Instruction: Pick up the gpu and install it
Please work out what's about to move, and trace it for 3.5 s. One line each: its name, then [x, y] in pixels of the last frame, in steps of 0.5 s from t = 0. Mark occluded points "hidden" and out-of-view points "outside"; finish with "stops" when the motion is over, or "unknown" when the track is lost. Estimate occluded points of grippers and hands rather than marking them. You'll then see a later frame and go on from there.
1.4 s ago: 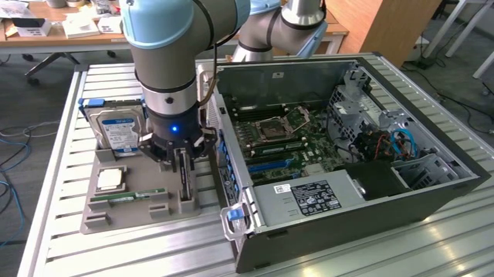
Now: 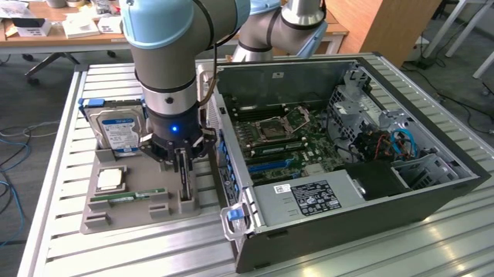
slim black graphics card: [184, 175] [184, 175] [184, 175] [184, 175] [184, 174] [184, 171] [183, 167] [182, 164]

